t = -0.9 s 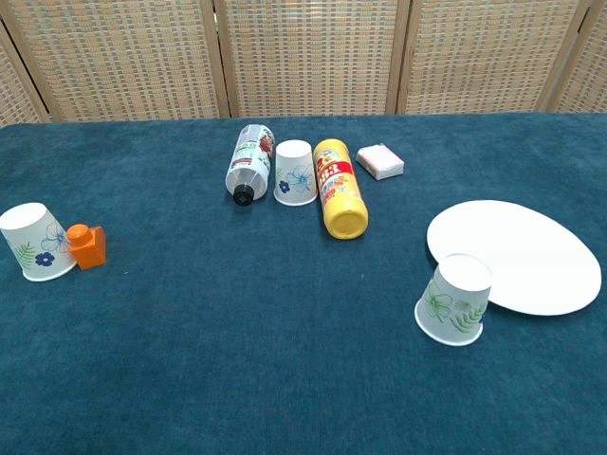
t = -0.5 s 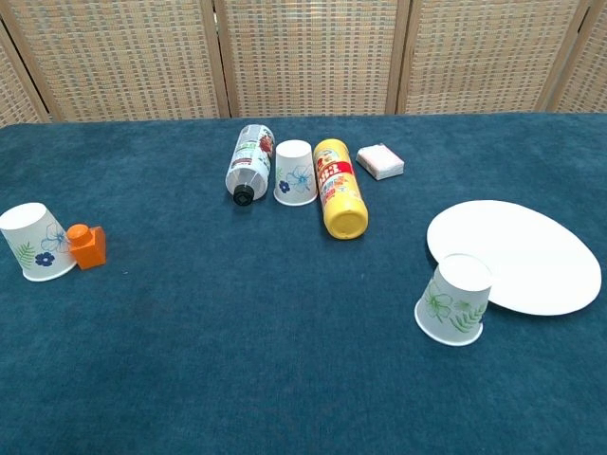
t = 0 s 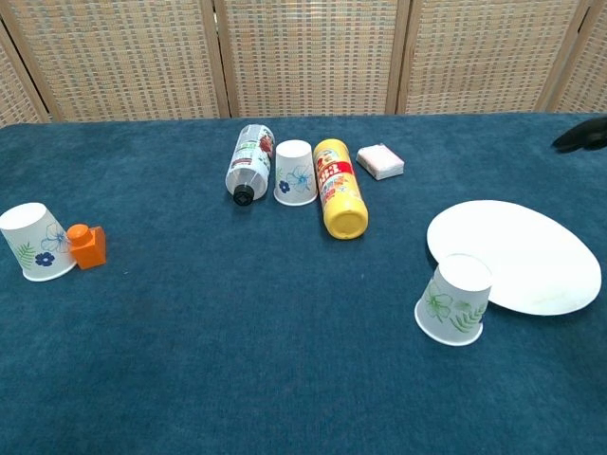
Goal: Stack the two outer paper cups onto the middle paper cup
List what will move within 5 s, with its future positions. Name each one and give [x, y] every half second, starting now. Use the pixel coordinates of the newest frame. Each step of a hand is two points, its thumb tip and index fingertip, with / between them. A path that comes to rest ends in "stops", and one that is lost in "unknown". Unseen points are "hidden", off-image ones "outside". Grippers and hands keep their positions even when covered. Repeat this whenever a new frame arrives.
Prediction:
white paper cup with green flower and fern print: [453, 300] [453, 300] [453, 300] [447, 288] [396, 145] [332, 82] [311, 109] [299, 122] [296, 154] [295, 167] [295, 167]
right robot hand: [605, 232]/[552, 145] [507, 290]/[442, 218] [487, 305]/[436, 252] [471, 290]/[435, 252] [416, 140]/[389, 102] [340, 70]/[325, 39] [312, 99]/[302, 71] [297, 113]/[289, 88] [306, 113]/[289, 55] [387, 106]/[347, 21] outside

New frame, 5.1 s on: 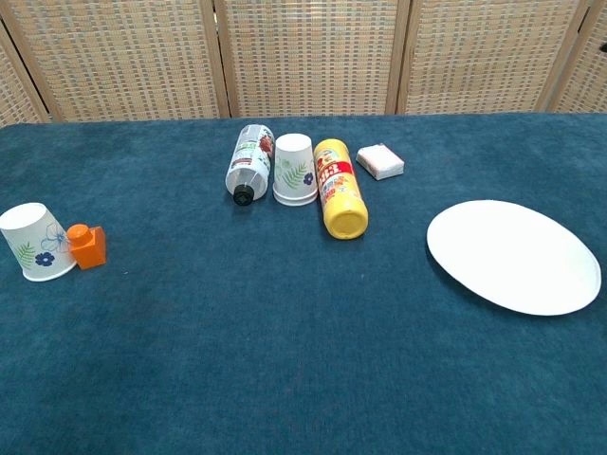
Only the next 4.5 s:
white paper cup with blue flower print: [38, 243] [38, 243] [35, 243] [67, 199] [154, 97] [243, 70] [270, 115] [287, 124] [293, 158] [294, 163]
left robot hand: outside [0, 223]/[56, 163] [16, 247]/[50, 204] [60, 210]/[81, 175] [148, 106]/[166, 70] [239, 76]/[254, 43] [268, 120]/[284, 92] [288, 124]/[305, 88] [286, 121]/[317, 55] [249, 77]/[270, 0]

